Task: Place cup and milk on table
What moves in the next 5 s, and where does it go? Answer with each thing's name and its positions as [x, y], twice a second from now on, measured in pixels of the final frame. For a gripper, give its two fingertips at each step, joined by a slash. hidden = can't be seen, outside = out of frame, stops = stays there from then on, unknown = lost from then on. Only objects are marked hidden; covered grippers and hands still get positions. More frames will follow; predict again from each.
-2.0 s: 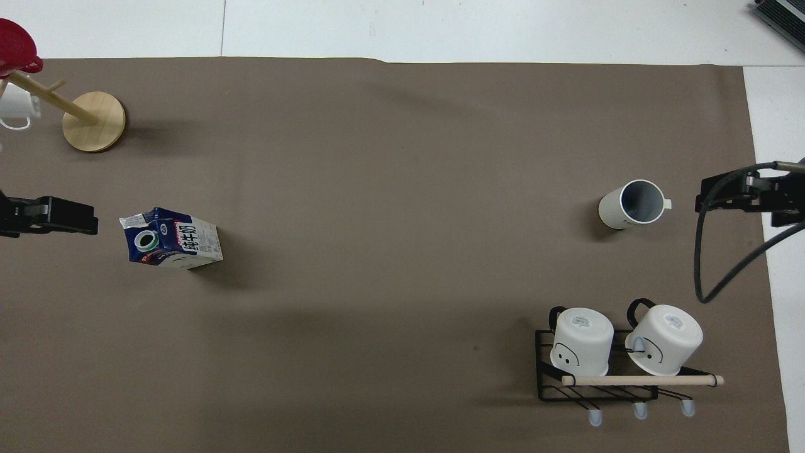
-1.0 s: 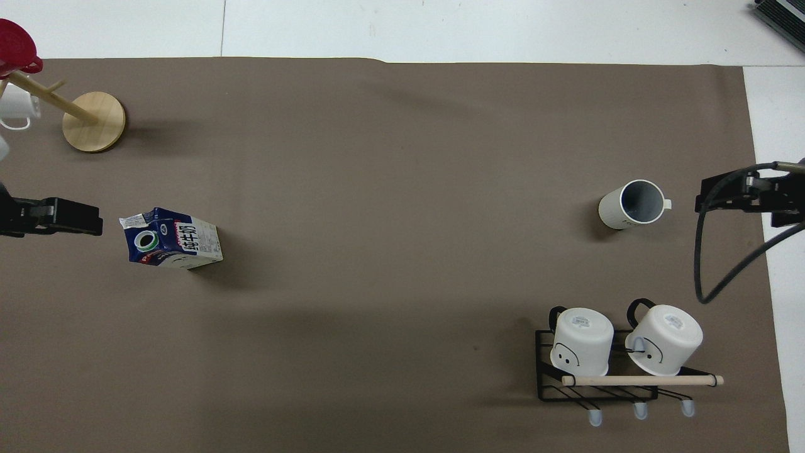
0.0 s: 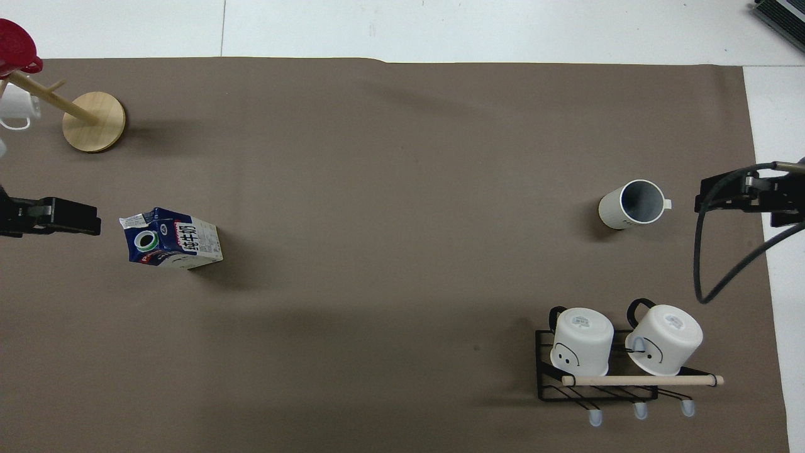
robot's right gripper: [773, 217]/[701, 204] [774, 217]/[702, 204] [774, 217]/[702, 204] [774, 217]/[702, 204] [774, 217]/[702, 204] [774, 205]/[703, 192] [736, 188]/[672, 178] [682, 187]/[628, 179] [656, 198]/[607, 191] [643, 200]/[595, 195] [627, 205]/[586, 202]

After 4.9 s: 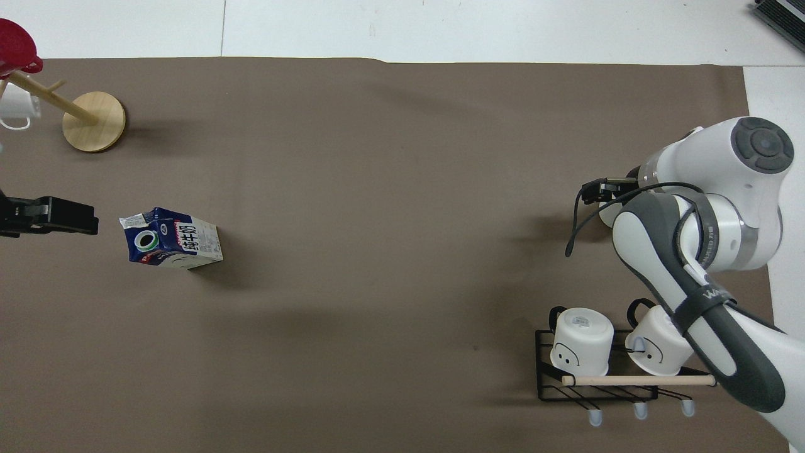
white cup with grey interior: [633, 204] [633, 204] [633, 203] [571, 200] [490, 211] hidden hidden hidden [400, 235] stops
blue and white milk carton: [172, 239] [172, 239] [172, 239] [172, 239] [172, 239] [172, 239] [172, 239] [163, 233] [160, 228] [225, 236] [284, 249]
robot's left gripper: [89, 225]/[16, 228] [89, 225]/[16, 228] [89, 225]/[16, 228] [123, 240]/[57, 247] [170, 237]/[114, 245] [178, 229]/[127, 237] [167, 229]/[142, 233] [157, 224]/[133, 228] [167, 217]/[142, 222] [262, 234]/[238, 240] [304, 239]/[280, 243]
robot's right gripper: [630, 205]/[586, 201] [614, 205]/[600, 204] [611, 197]/[609, 197] [541, 195]/[539, 194] [456, 212]/[454, 212] [395, 223]/[393, 223] [380, 235]/[378, 235] [390, 233]/[374, 231] [434, 201]/[383, 192] [597, 175]/[538, 158] [732, 189]/[665, 174]

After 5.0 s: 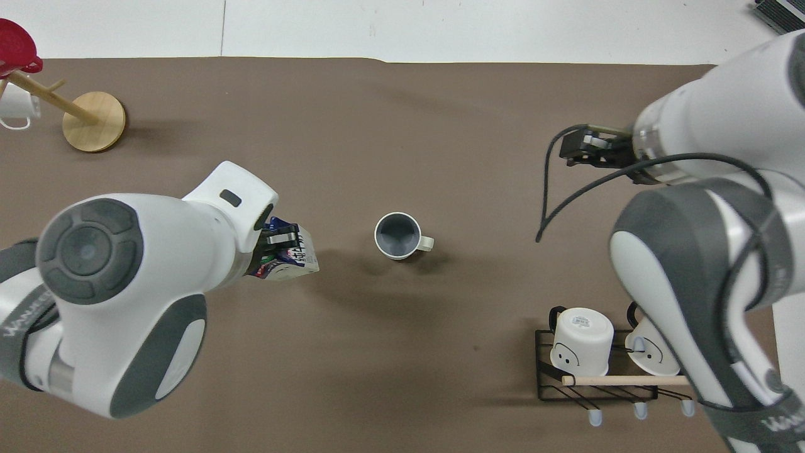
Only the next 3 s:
blue and white milk carton: [280, 249] [317, 248] [327, 250] stops
robot's left gripper: [303, 239]/[279, 243] [320, 236]/[298, 239] [334, 237]/[297, 242] [313, 235]/[257, 240] [195, 231]/[134, 232] [99, 233]/[30, 239] [91, 237]/[21, 244]
robot's right gripper: [725, 186]/[658, 172] [772, 207]/[702, 192] [785, 220]/[713, 208] stops

